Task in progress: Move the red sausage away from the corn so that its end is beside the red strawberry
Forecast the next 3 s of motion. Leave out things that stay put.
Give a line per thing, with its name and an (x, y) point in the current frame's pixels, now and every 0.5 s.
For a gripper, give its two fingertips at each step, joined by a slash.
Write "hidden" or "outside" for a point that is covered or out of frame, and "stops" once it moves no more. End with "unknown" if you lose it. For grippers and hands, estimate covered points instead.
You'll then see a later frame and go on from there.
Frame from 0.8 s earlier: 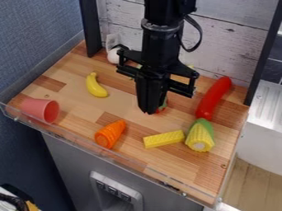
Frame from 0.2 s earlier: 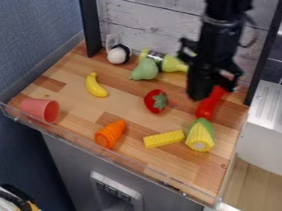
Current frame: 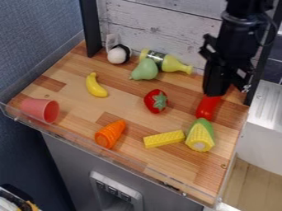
red sausage: (213, 98) (213, 98) (213, 98) (213, 97) (213, 97) (211, 96) (203, 94)
black robot gripper: (209, 94)/(216, 95) (222, 84)/(228, 87) (225, 83)/(230, 86) (223, 87)/(231, 96) (222, 91)/(232, 105) (220, 96)/(232, 114) (217, 108)/(227, 119)

